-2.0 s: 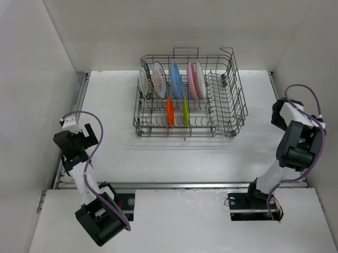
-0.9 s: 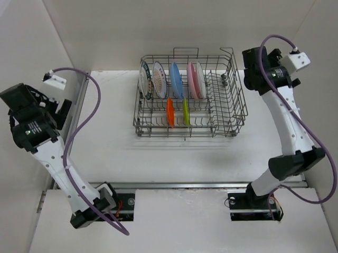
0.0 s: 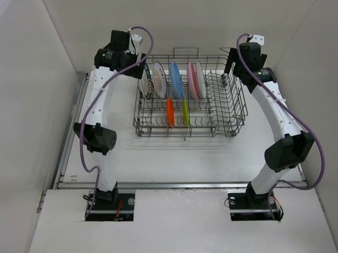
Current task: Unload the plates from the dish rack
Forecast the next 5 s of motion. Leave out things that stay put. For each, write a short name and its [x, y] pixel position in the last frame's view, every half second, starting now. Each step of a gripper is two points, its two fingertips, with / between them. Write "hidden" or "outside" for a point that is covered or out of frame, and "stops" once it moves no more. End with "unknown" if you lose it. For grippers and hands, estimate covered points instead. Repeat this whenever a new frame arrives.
green-rimmed white plate: [145, 80] [145, 80] [145, 80] [143, 74] [130, 55] [113, 98] [115, 109] [121, 112] stops
white plate with thin dark rings: [201, 80] [201, 80] [201, 80] [201, 80] [201, 80] [201, 80] [201, 80] [201, 79] hidden [160, 96] [156, 92]
robot's left gripper: [121, 70]/[139, 75] [134, 75]/[149, 78] [140, 79]/[142, 79] [137, 71]/[139, 72] [124, 52]/[126, 52] [97, 97]/[99, 97] [102, 112]/[105, 110] [101, 115]/[108, 110] [97, 100]/[109, 96] [116, 70]/[130, 68] [137, 85]/[151, 87]
robot's right gripper: [231, 67]/[251, 71] [233, 78]/[252, 83] [232, 82]/[250, 86] [233, 82]/[250, 86] [227, 75]/[245, 77] [195, 70]/[208, 68] [195, 80]/[205, 80] [197, 82]/[197, 82] [200, 65]/[201, 65] [163, 107]/[163, 106] [159, 107]/[159, 106]

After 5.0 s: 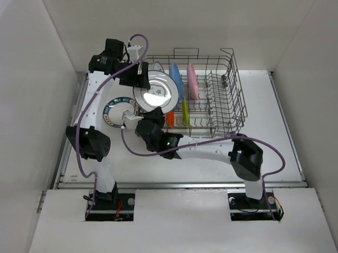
white plate with thin dark rings: [156, 92] [149, 92] [128, 89] [114, 101] [123, 111] stops
white plate with orange sunburst: [160, 80] [160, 80] [160, 80] [160, 80] [160, 80] [160, 80] [160, 80] [160, 80] [157, 73] [144, 55] [113, 88]
robot's left gripper: [137, 86]/[150, 87] [139, 84]/[140, 84] [87, 71]/[88, 70] [101, 96]/[102, 95] [102, 105]/[116, 101] [120, 66]/[140, 67] [147, 70]/[165, 77] [145, 78]/[158, 82] [150, 77]/[152, 77] [125, 49]/[127, 48] [107, 97]/[108, 96]
robot's right gripper: [158, 107]/[158, 106] [153, 109]/[161, 96] [166, 78]/[187, 71] [170, 82]/[191, 76] [177, 82]/[198, 78] [193, 79]/[212, 80] [195, 90]/[214, 91] [195, 89]/[214, 90] [195, 90]/[215, 91] [184, 87]/[203, 85] [185, 85]/[195, 84]

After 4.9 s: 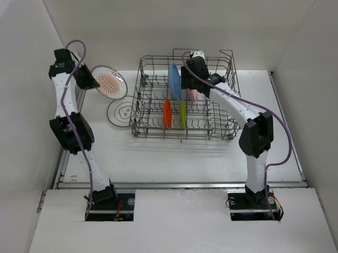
white plate with orange sunburst: [109, 82] [127, 105] [126, 106] [127, 105] stops
pink plate: [191, 82] [191, 81] [193, 76] [198, 76] [181, 138] [180, 157] [178, 163] stops
blue plate: [175, 82] [175, 82] [175, 82] [175, 82] [175, 82] [175, 82] [175, 82] [175, 81] [177, 79] [189, 59] [178, 97]
small lime green plate: [183, 113] [182, 114] [182, 114] [182, 114] [182, 113] [182, 113] [182, 113] [182, 113] [183, 112] [188, 112] [190, 112]
small orange plate: [167, 113] [167, 113] [166, 113] [166, 113] [166, 112] [166, 112] [166, 112] [167, 112] [168, 111] [173, 111] [175, 111]
grey wire dish rack: [187, 96] [187, 97] [186, 97] [186, 97] [186, 96] [186, 96] [186, 96] [186, 96] [188, 96] [193, 96] [196, 95]
robot's left gripper: [99, 86]/[100, 85] [112, 108]/[115, 106] [104, 113]/[119, 110] [102, 108]/[118, 106] [95, 107]/[114, 105] [94, 114]/[113, 112] [97, 114]/[116, 113] [125, 110]/[141, 111] [136, 112]/[137, 112] [149, 114]/[150, 114] [150, 110]/[151, 110]
robot's right gripper: [184, 84]/[197, 83] [185, 86]/[187, 86] [188, 76]/[190, 75] [176, 100]/[177, 99] [167, 164]/[168, 163] [169, 172]/[170, 172] [146, 167]/[161, 152] [173, 83]/[192, 82] [171, 86]/[172, 85] [178, 68]/[180, 68] [171, 93]/[174, 91]

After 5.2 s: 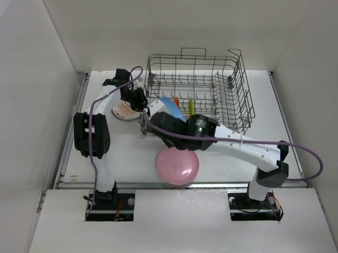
blue plate: [173, 113] [172, 156] [178, 163] stops
small lime green plate: [191, 112] [193, 112] [193, 112] [193, 112] [192, 112] [194, 105] [206, 92] [230, 98] [213, 134] [218, 157] [223, 161]
robot's left gripper: [152, 111]/[153, 111] [153, 113]/[154, 112] [151, 114]/[152, 114] [148, 115]/[149, 115] [136, 105]/[146, 104] [151, 93]/[165, 98] [162, 104]/[176, 109] [160, 101]/[175, 107] [166, 100]/[182, 106] [170, 109]/[177, 112] [172, 111]/[177, 112]
robot's right gripper: [166, 134]/[168, 133] [165, 180]/[167, 178] [163, 179]/[177, 165] [156, 139]/[177, 131] [188, 90]/[199, 91] [190, 112]/[191, 112] [205, 78]/[207, 79] [228, 96]/[230, 96] [207, 132]/[208, 132] [214, 157]/[215, 157] [208, 158]/[216, 157]

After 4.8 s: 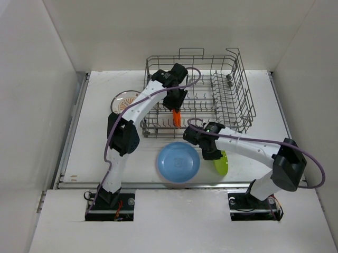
small lime green plate: [220, 161] [228, 161] [229, 161] [229, 161] [229, 161] [229, 161] [229, 161] [229, 160] [226, 159] [226, 164] [226, 166]
small orange plate: [177, 112] [175, 110] [177, 106] [173, 99] [174, 101] [175, 103] [174, 116] [196, 153] [218, 170] [222, 165] [225, 164]
robot's left gripper: [173, 111]/[177, 112] [172, 108]/[177, 109] [171, 96]/[173, 97] [163, 92]/[164, 92] [160, 96]/[161, 95] [162, 96]/[163, 96] [143, 95]/[158, 91] [108, 103]/[125, 98] [99, 106]/[119, 103] stops
robot's right gripper: [212, 159]/[216, 159] [204, 157]/[218, 156] [195, 144]/[211, 143] [174, 123]/[188, 119] [165, 115]/[176, 109] [168, 111]/[168, 111] [171, 118]/[171, 118] [193, 165]/[194, 165] [209, 169]/[210, 169] [210, 162]/[222, 160] [203, 163]/[220, 161]

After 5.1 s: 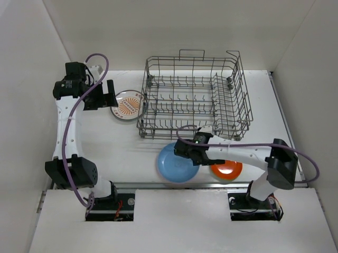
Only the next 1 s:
robot's left gripper: [97, 108]/[118, 105] [76, 111]/[98, 105] [72, 114]/[95, 108]
robot's right gripper: [204, 161]/[221, 160] [245, 84]/[266, 94] [312, 104]/[321, 115]

